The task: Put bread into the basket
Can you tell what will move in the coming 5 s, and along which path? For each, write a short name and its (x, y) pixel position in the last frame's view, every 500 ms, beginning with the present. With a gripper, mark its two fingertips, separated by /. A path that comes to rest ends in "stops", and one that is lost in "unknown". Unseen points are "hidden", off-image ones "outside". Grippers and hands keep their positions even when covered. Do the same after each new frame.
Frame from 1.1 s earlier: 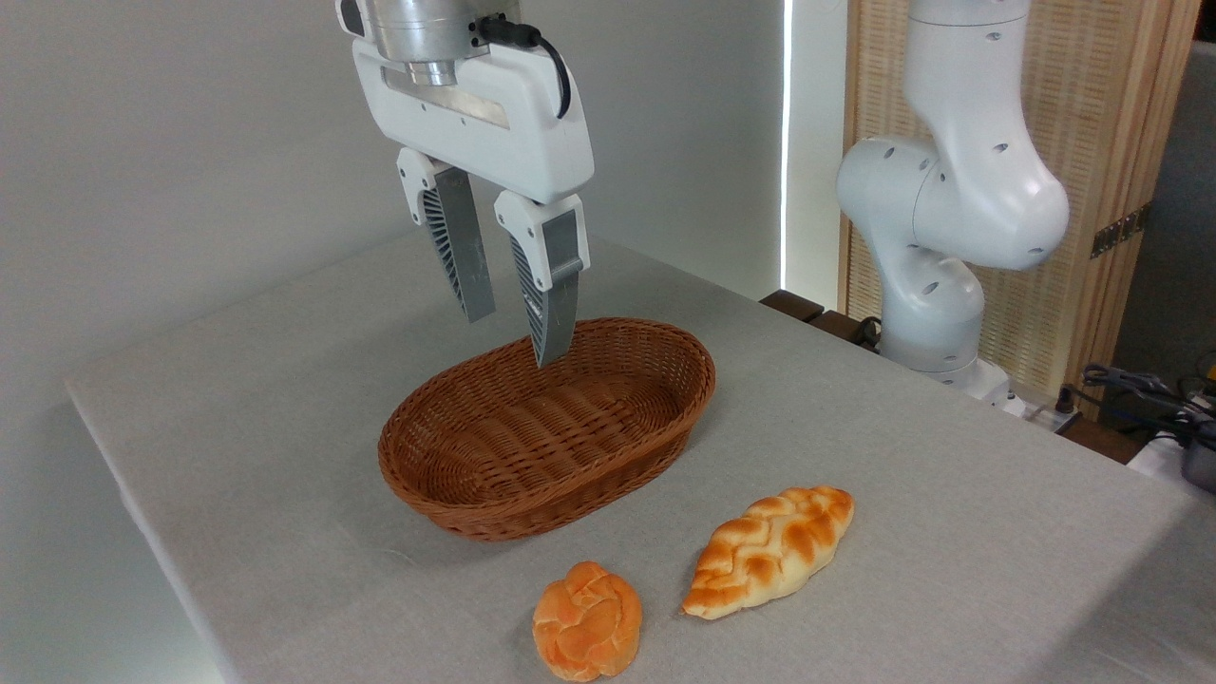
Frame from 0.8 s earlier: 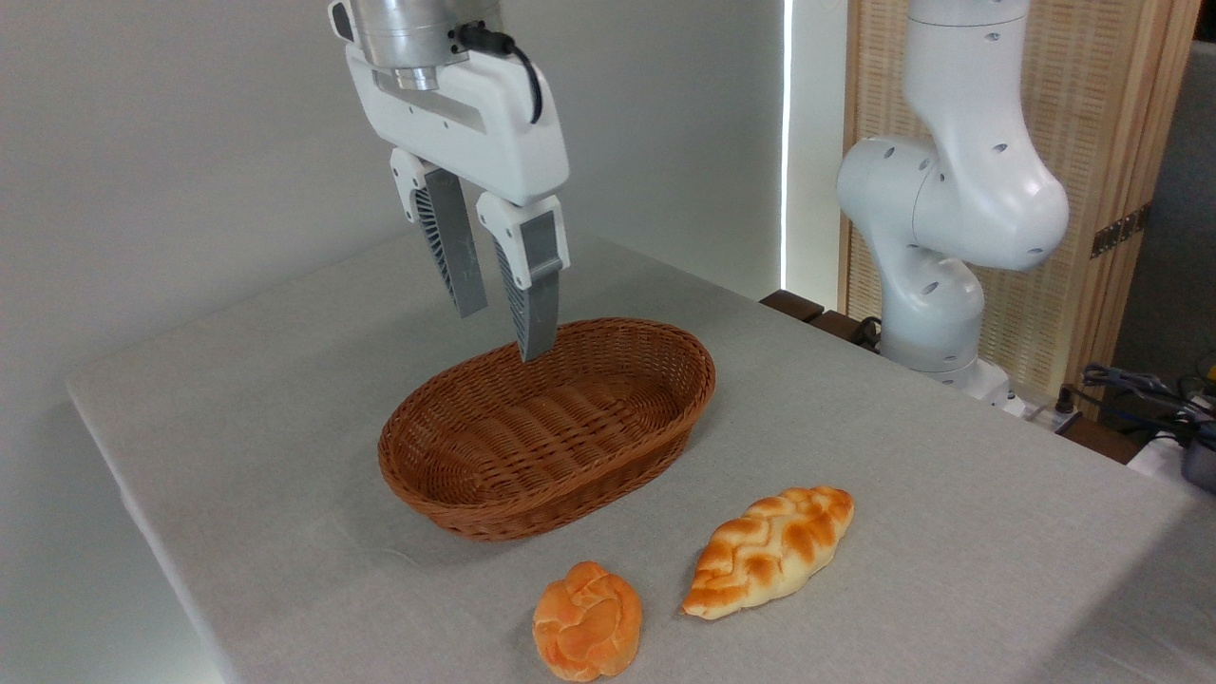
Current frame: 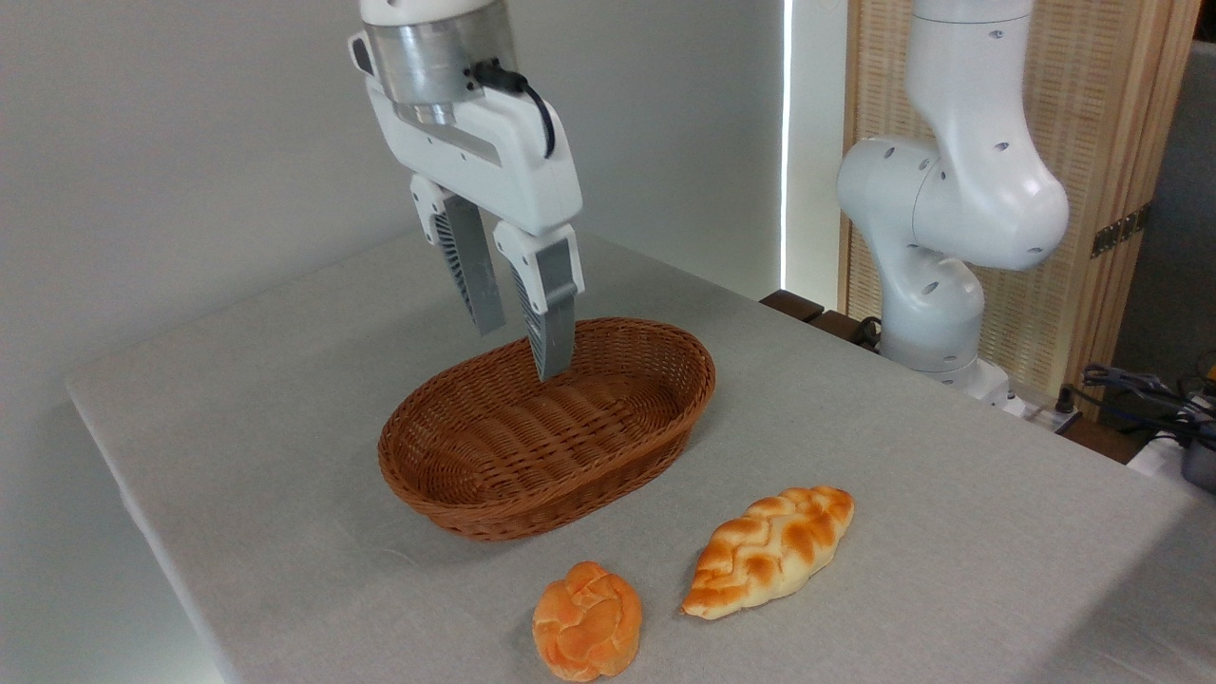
long braided bread: (769, 551) (769, 551) (769, 551) (769, 551) (769, 551) (770, 552) (771, 553) (772, 554) (738, 540) (649, 499) (561, 458)
robot gripper: (490, 331)/(555, 376) (606, 374)/(675, 426) (697, 439)/(773, 486) (711, 471)/(788, 522) (725, 503)/(803, 557) (736, 515)/(814, 570) (746, 521)/(824, 577) (754, 530)/(820, 578) (729, 522)/(775, 556) (641, 483)/(684, 516) (554, 443)/(594, 476)

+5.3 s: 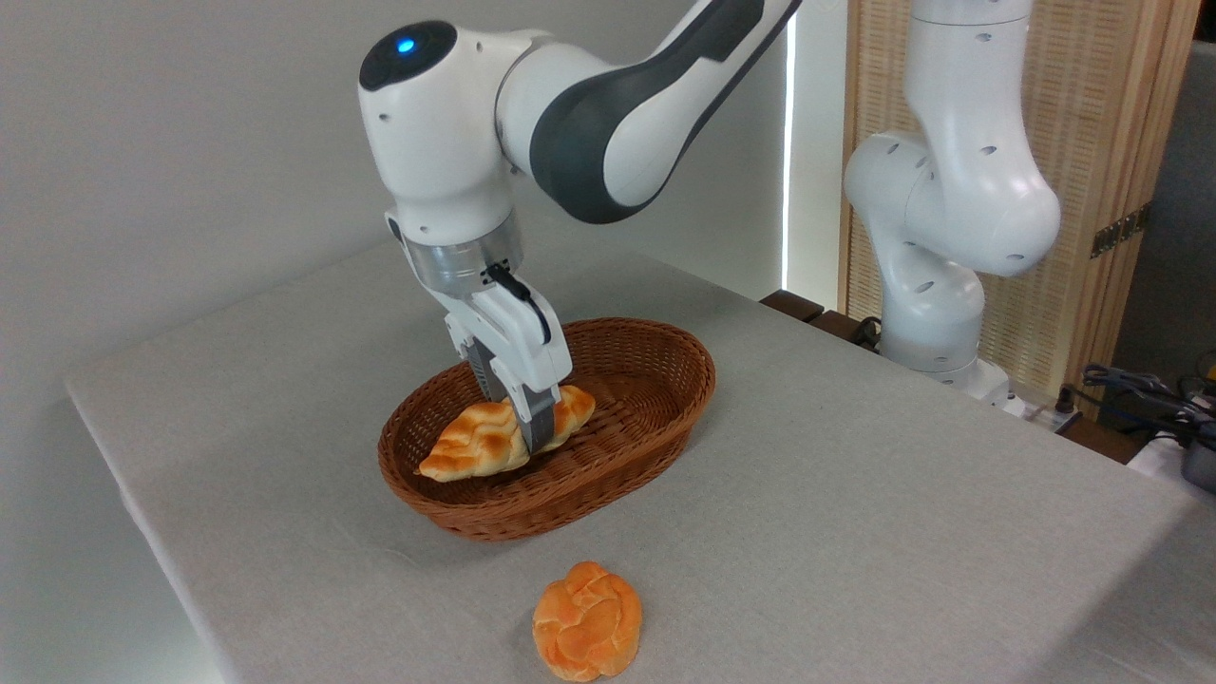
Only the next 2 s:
long braided bread: (507, 433) (515, 455) stops
robot gripper: (502, 420)/(540, 452) (498, 414)/(546, 459) (481, 378)/(536, 426) (461, 335)/(522, 383) (448, 310)/(513, 357)

